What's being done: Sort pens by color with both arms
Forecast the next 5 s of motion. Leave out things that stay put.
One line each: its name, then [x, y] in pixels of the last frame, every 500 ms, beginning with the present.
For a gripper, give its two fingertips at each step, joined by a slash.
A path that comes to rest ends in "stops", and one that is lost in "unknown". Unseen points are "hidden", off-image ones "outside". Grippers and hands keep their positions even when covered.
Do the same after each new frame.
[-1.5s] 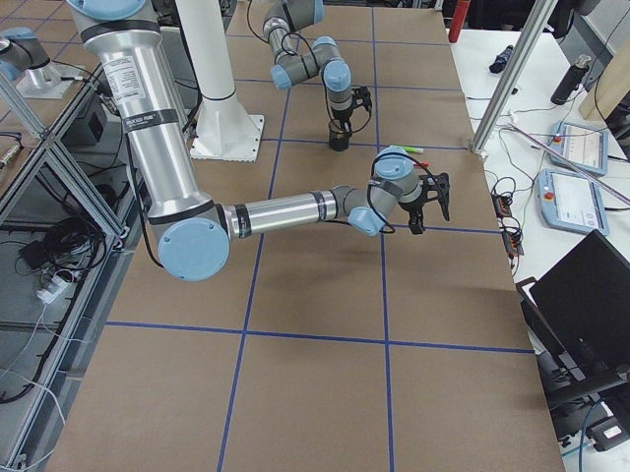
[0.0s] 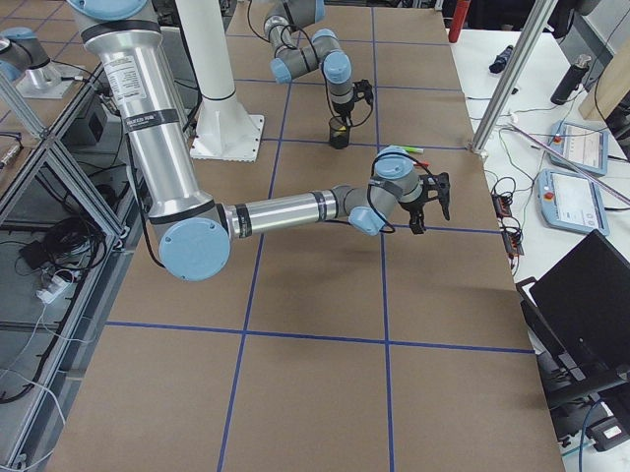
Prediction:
yellow marker pen: [340, 132] [340, 132] [340, 132] [340, 132] [340, 132] [340, 132] [340, 132] [340, 132] [340, 132] [341, 125] [343, 116]

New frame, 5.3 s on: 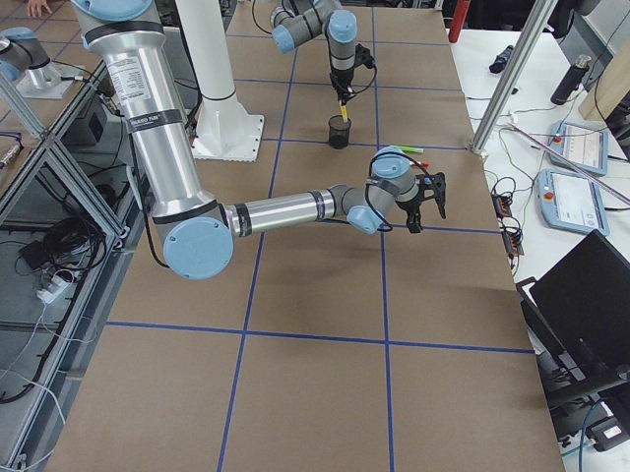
yellow marker pen: [344, 110] [359, 87] [379, 98] [400, 112] [417, 124] [412, 123] [408, 122] stops
robot's left gripper: [342, 100]/[344, 103] [356, 72]/[358, 74] [386, 82]/[387, 83] [406, 107]/[408, 109] [409, 115]/[412, 118] [393, 95]/[396, 106] [383, 56]/[382, 69] [384, 16]/[381, 28] outside/[375, 10] outside/[370, 6] outside/[368, 6]
robot's right gripper: [419, 202]/[420, 228] [420, 201]/[420, 227] [420, 198]/[421, 224] [420, 197]/[421, 223] [419, 197]/[420, 223] [419, 197]/[420, 223] [420, 198]/[421, 224] [428, 216]/[434, 241] [428, 233]/[435, 262] [427, 237]/[433, 268] [425, 236]/[431, 267]

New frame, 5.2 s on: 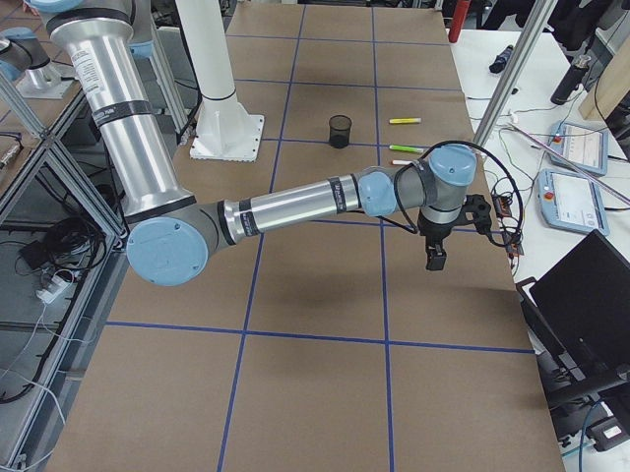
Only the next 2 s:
robot's right gripper: [423, 237]/[429, 268] [412, 238]/[420, 266] [410, 233]/[418, 261] [409, 230]/[418, 258] [409, 228]/[418, 256]

